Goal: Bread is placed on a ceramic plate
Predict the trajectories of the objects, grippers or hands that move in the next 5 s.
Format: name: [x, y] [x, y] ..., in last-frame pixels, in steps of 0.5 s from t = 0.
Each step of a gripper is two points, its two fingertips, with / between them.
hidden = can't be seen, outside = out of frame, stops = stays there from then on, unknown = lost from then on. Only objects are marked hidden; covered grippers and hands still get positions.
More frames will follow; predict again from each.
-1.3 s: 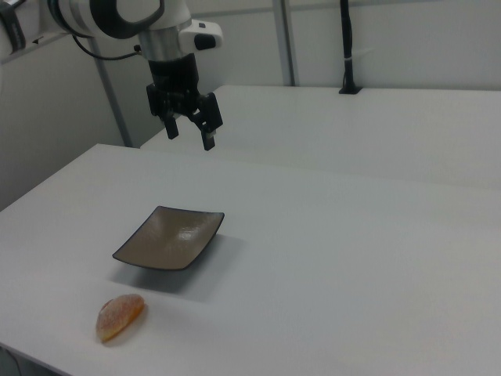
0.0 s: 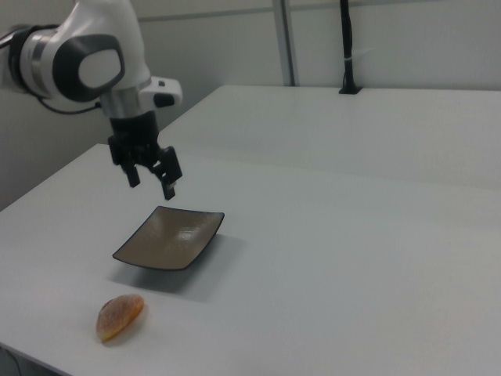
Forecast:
golden bread roll: [119, 316] [119, 316] [119, 316] [119, 316] [119, 316] [118, 307] [117, 294] [130, 258] [149, 235] [166, 236] [177, 238]
gripper: [170, 197]/[138, 186] [146, 250]/[112, 241] [139, 283]/[105, 275] [142, 300]/[109, 293] [141, 304]/[109, 297] [130, 308]/[117, 305] [126, 299]/[118, 298] [133, 249]/[125, 248] [163, 217]/[155, 215] [184, 226]/[174, 223] [195, 225]/[168, 215]

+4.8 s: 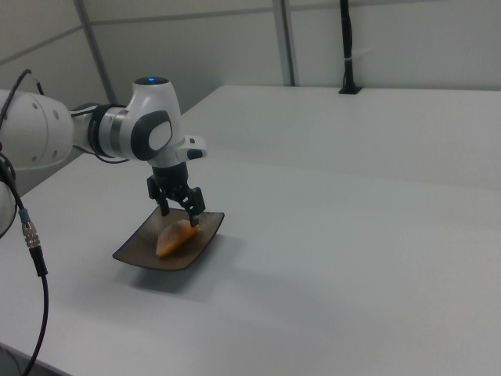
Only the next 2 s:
gripper: [194, 225]/[168, 216] [197, 215]/[170, 206] [185, 186]/[155, 179] [189, 174]/[158, 169] [190, 179]/[159, 174]

